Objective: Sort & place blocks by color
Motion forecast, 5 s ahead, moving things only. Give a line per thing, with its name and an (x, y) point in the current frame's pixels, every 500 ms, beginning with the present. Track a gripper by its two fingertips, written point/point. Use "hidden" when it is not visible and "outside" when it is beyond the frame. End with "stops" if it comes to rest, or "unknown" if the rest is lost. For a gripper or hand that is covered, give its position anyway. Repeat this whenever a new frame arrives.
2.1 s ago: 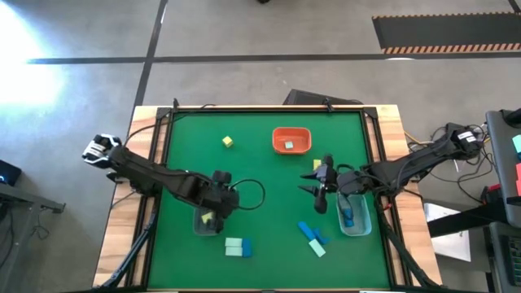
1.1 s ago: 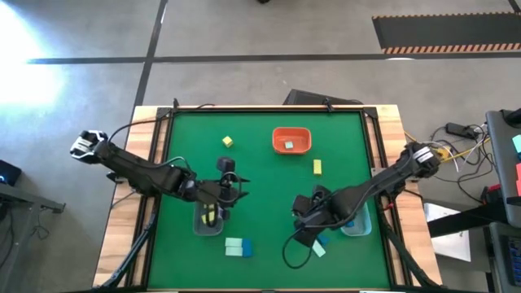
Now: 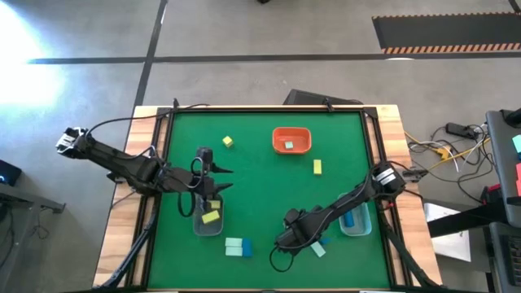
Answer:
robot's left gripper: (234, 173)/(234, 183) (234, 173)/(234, 183) (234, 173)/(234, 183) (234, 173)/(234, 183) (234, 173)/(234, 183) (234, 172)/(234, 182) (234, 172)/(234, 182) (234, 172)/(234, 182) (235, 172)/(236, 183) (238, 159)/(242, 168) (228, 136)/(234, 141)
robot's right gripper: (301, 235)/(308, 227) (302, 232)/(305, 229) (298, 223)/(301, 220) (322, 210)/(326, 208) (348, 213)/(353, 212) (354, 214)/(358, 213) (351, 215)/(361, 213) (342, 213)/(352, 210) (320, 186)/(328, 180) (318, 176)/(326, 169) (319, 169)/(327, 161)

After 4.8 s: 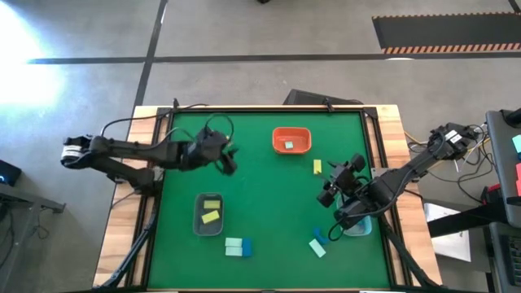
yellow cube: hidden hidden hidden (227, 142) (227, 142) hidden (225, 197) hidden hidden hidden hidden
robot's left gripper: (234, 141)/(239, 148) (225, 135)/(231, 140) (223, 133)/(233, 141) (221, 135)/(230, 143) (224, 137)/(228, 141) (230, 140)/(234, 144) (226, 193)/(227, 200) (201, 201)/(202, 208) (201, 202)/(203, 209) (201, 200)/(203, 211) (211, 200)/(212, 210)

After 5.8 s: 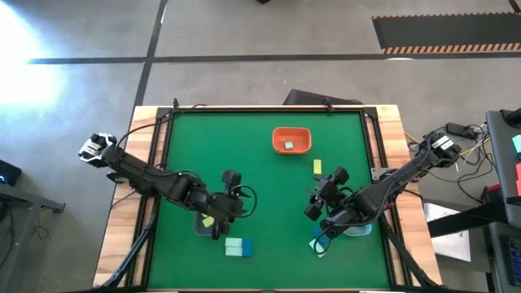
robot's right gripper: (305, 187)/(312, 178) (309, 218)/(315, 210) (313, 236)/(319, 228) (316, 239)/(323, 231) (317, 241)/(324, 233) (318, 239)/(325, 231) (319, 238)/(325, 230) (315, 234)/(316, 233) (313, 228)/(314, 228) (338, 214)/(339, 213) (352, 208)/(352, 207)

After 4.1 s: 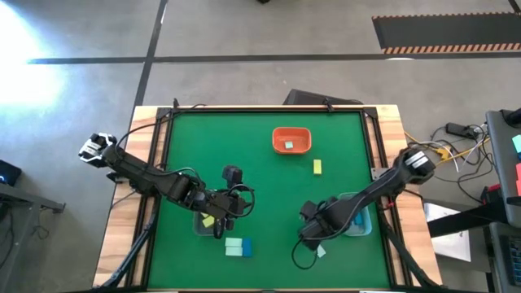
robot's left gripper: (255, 191)/(253, 203) (254, 191)/(252, 203) (254, 191)/(252, 203) (254, 191)/(252, 203) (254, 191)/(252, 203) (257, 192)/(256, 205) (257, 193)/(257, 205) (257, 194)/(257, 207) (255, 217)/(254, 229) (240, 236)/(238, 247) (237, 240)/(236, 247)
robot's right gripper: (316, 226)/(317, 225) (342, 214)/(342, 213) (351, 208)/(351, 207) (350, 210)/(351, 206) (337, 212)/(339, 207) (294, 206)/(294, 204) (283, 197)/(283, 196) (293, 187)/(294, 186) stops

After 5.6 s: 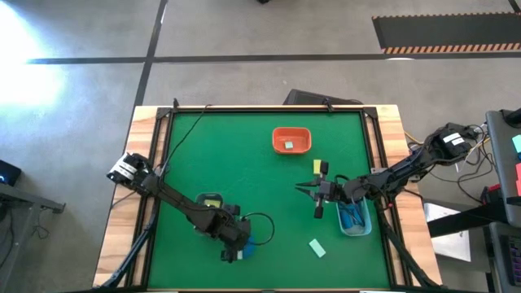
mint green block: hidden hidden hidden hidden hidden (269, 202) (274, 190) (275, 185) (275, 184) (275, 183) hidden
robot's left gripper: (240, 238)/(240, 238) (243, 232)/(243, 232) (238, 233)/(238, 243) (239, 230)/(239, 242) (242, 232)/(241, 235) (271, 201)/(270, 204) (276, 185)/(276, 189) (276, 184)/(276, 187) (276, 183)/(276, 187) (267, 168)/(268, 181) (248, 158)/(250, 172)
robot's right gripper: (295, 187)/(296, 186) (295, 187)/(296, 186) (295, 187)/(295, 186) (295, 188)/(295, 186) (295, 187)/(295, 186) (292, 191)/(292, 187) (286, 192)/(287, 178) (277, 189)/(278, 175) (272, 184)/(272, 182) (273, 178)/(273, 176) (283, 138)/(284, 137)

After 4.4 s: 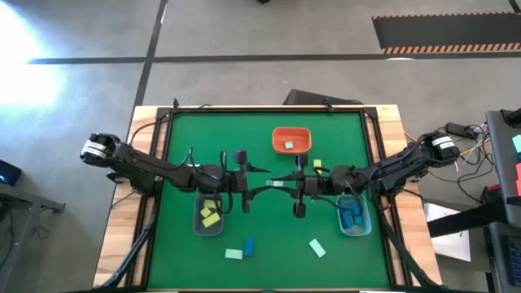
mint green block: (275, 183) hidden hidden hidden hidden hidden (289, 138) stops
robot's left gripper: (272, 172)/(273, 185) (250, 158)/(252, 173) (239, 151)/(243, 164) stops
robot's right gripper: (272, 183)/(273, 181) (279, 144)/(280, 143) (285, 132)/(285, 130) (284, 135)/(285, 130) (282, 135)/(283, 129) (283, 150)/(285, 146) (283, 168)/(287, 162) (310, 164)/(320, 159) (312, 166)/(322, 163) (312, 170)/(321, 167) (312, 171)/(316, 169)

